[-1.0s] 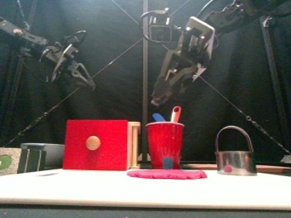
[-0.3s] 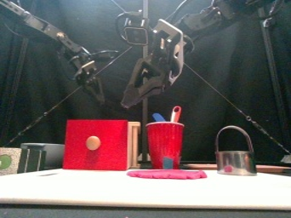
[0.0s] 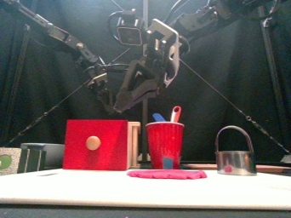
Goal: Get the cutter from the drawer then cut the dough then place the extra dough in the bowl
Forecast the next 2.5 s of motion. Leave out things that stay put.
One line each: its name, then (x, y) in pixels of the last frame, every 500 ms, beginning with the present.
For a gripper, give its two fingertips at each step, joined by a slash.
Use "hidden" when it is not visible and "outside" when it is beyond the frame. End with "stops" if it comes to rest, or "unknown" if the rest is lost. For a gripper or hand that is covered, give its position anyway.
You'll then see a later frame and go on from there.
red drawer with wooden knob: (97, 145) (97, 145) (97, 145) (97, 145) (100, 145) (105, 146)
left gripper: (110, 114)/(113, 112) (120, 127)/(123, 126) (123, 136)/(126, 134) (123, 138)/(126, 137) stops
right gripper: (114, 110)/(119, 112) (92, 128)/(97, 132) (78, 141)/(82, 143) (83, 142)/(87, 145) (88, 143)/(92, 146) (95, 144)/(98, 147)

